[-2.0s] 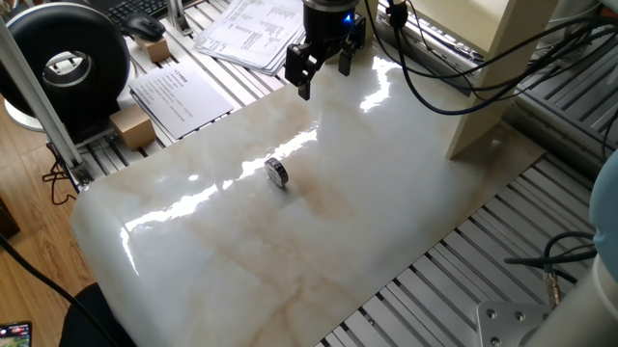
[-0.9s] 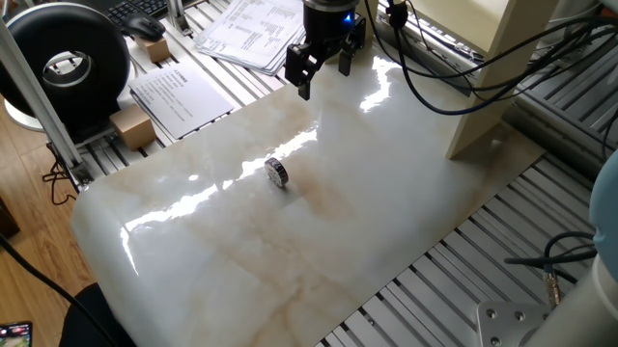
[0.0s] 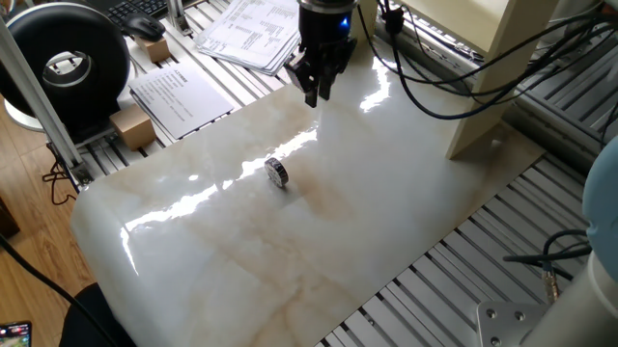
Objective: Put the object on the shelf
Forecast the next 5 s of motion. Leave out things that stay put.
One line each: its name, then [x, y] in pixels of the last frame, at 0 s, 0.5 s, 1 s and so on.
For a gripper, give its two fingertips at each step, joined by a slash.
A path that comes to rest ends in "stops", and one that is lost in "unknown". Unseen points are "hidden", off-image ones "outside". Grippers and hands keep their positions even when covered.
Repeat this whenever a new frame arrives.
black tape roll: [276, 173] [276, 173] [276, 173] [276, 173] [276, 173] [276, 173] [276, 173] [276, 173] [277, 173] [285, 154] [280, 143]
gripper: [313, 104]/[319, 100] [294, 119]/[315, 109] [286, 127]/[315, 112] [273, 138]/[302, 124] [273, 147]/[300, 130] [257, 158]/[284, 141] [260, 164]/[286, 147] [265, 172]/[288, 155] [273, 169]/[274, 169] [280, 153]/[280, 152] [276, 139]/[276, 138]

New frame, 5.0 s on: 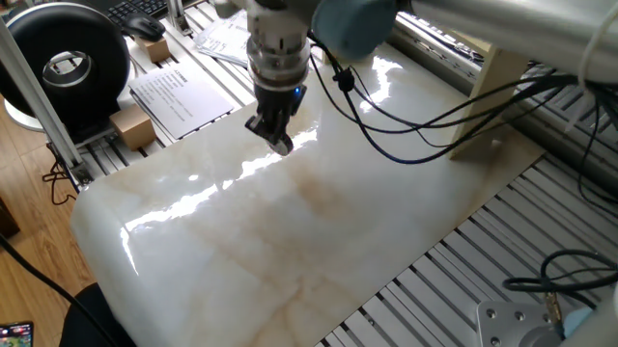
black tape roll: [280, 143] [304, 115] [321, 92] [358, 54] [383, 25] [400, 12] [408, 5] [423, 0] hidden hidden hidden
gripper: [276, 139]/[276, 138] [303, 111]/[304, 110] [319, 87]/[320, 87] [352, 51]/[352, 51] [378, 23]/[379, 22] [394, 13]/[394, 12] [405, 0]/outside outside outside outside outside

